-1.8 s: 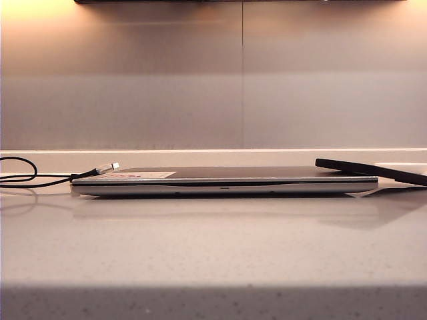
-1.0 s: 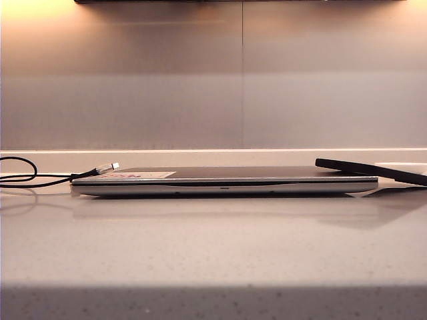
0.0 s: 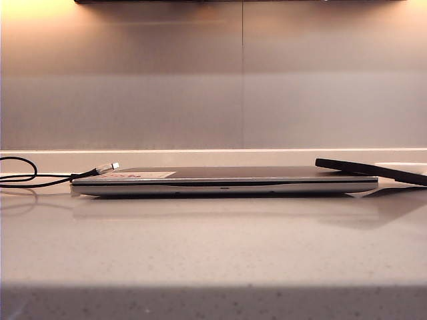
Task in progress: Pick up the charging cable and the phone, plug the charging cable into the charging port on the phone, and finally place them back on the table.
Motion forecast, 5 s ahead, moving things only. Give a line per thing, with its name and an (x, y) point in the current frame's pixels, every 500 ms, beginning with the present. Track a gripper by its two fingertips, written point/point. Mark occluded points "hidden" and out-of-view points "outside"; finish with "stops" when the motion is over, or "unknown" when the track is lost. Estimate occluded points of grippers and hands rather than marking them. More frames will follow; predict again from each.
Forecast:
black charging cable: (50, 177) (50, 177) (50, 177) (50, 177) (50, 177) (50, 177) (50, 177) (50, 177) (50, 177) (49, 151) (44, 126)
robot's left gripper: outside (39, 67)/(41, 66) (64, 139)/(67, 140) (57, 157)/(77, 166) (58, 161)/(78, 171) (64, 170)/(84, 180) (66, 173)/(86, 182) (83, 178)/(102, 189) (91, 181)/(102, 187) (110, 139)/(113, 140) (109, 99)/(111, 99)

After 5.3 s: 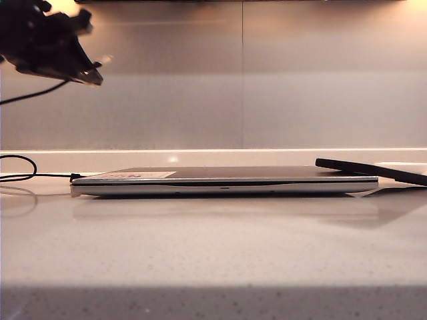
black charging cable: (40, 113) (31, 110) (31, 110) (35, 109) (40, 121) (41, 124) stops
black phone: (374, 171) (374, 171) (374, 171) (374, 171) (374, 171) (374, 171) (374, 171) (372, 171) (366, 170) (359, 160) (351, 149)
robot's left gripper: (99, 82)/(102, 82) (72, 84)/(75, 83) (71, 84)/(74, 83) (83, 78)/(86, 77) (96, 103)/(99, 102) (98, 109)/(101, 108) stops
robot's right gripper: outside outside outside (403, 22)/(403, 22) (405, 68)/(405, 68) (388, 122)/(424, 151) (384, 131)/outside (374, 152)/(416, 189) (357, 159)/(391, 195) (365, 172)/(383, 191) (362, 158)/(365, 161)

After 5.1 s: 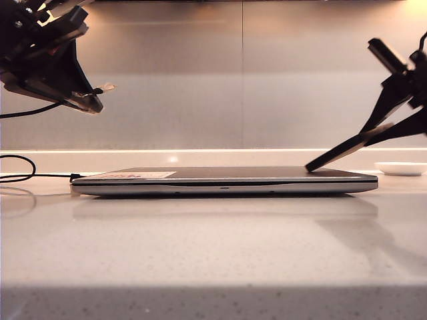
black charging cable: (41, 125) (41, 125) (41, 125) (41, 125) (41, 125) (42, 125) (49, 122) (69, 109) (85, 102) (89, 122) (90, 123)
black phone: (350, 147) (401, 107) (411, 116) (419, 156) (417, 157) (417, 153) (385, 119) (299, 66) (255, 65) stops
robot's left gripper: (98, 109)/(101, 108) (98, 109)/(101, 108) (98, 109)/(101, 108) (99, 109)/(101, 108) (99, 109)/(101, 108) (98, 109)/(101, 108) (111, 111)/(114, 111) (183, 94)/(186, 90) (213, 63)/(217, 57) (234, 95)/(239, 91) (234, 95)/(239, 91)
robot's right gripper: (365, 146)/(368, 150) (409, 84)/(414, 87) outside outside outside outside outside (268, 73)/(270, 76) (233, 73)/(235, 77) (229, 84)/(231, 88) (227, 71)/(228, 75)

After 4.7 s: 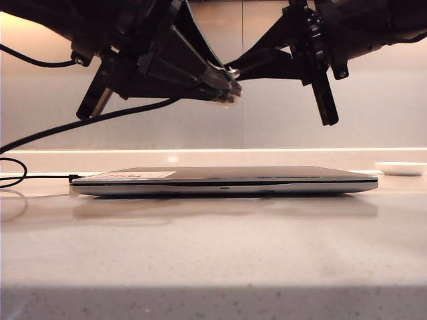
black charging cable: (90, 123) (90, 123) (90, 123) (90, 123) (91, 122) (90, 124) (90, 125) (90, 125) (90, 125) (91, 127) (102, 144)
black phone: (251, 63) (255, 67) (259, 71) (259, 69) (258, 69) (256, 69) (255, 69) (254, 69) (254, 68) (254, 68) (265, 76)
robot's left gripper: (234, 95)/(239, 91) (234, 95)/(239, 91) (234, 96)/(239, 91) (234, 96)/(239, 91) (235, 95)/(239, 91) (235, 97)/(239, 93) (230, 99)/(234, 95) (232, 98)/(235, 93) (232, 98)/(236, 93) (233, 95)/(237, 90) (224, 95)/(247, 67)
robot's right gripper: (227, 73)/(228, 77) (227, 72)/(228, 76) (229, 81)/(231, 85) (230, 79)/(231, 83) (229, 79)/(231, 83) (227, 79)/(229, 83) (227, 77)/(228, 81) (226, 79)/(227, 83) (225, 77)/(226, 81) (225, 78)/(227, 82) (237, 86)/(238, 89)

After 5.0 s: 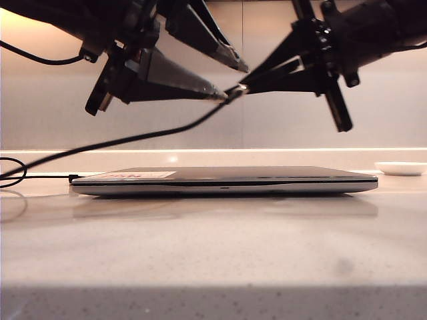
black charging cable: (103, 145) (159, 182) (183, 195) stops
black phone: (266, 77) (347, 101) (393, 132) (404, 165) (402, 167) (399, 183) stops
robot's left gripper: (224, 93)/(246, 66) (176, 62)/(178, 59) (134, 81)/(137, 79) (134, 80)/(137, 78) (132, 75)/(135, 73) (92, 16)/(95, 13) (45, 43)/(48, 41) (58, 60)/(60, 57) outside outside outside
robot's right gripper: (242, 87)/(244, 91) (334, 108)/(337, 111) (387, 139)/(390, 142) (388, 173)/(393, 176) (405, 147)/outside (419, 68)/(419, 68) outside stops

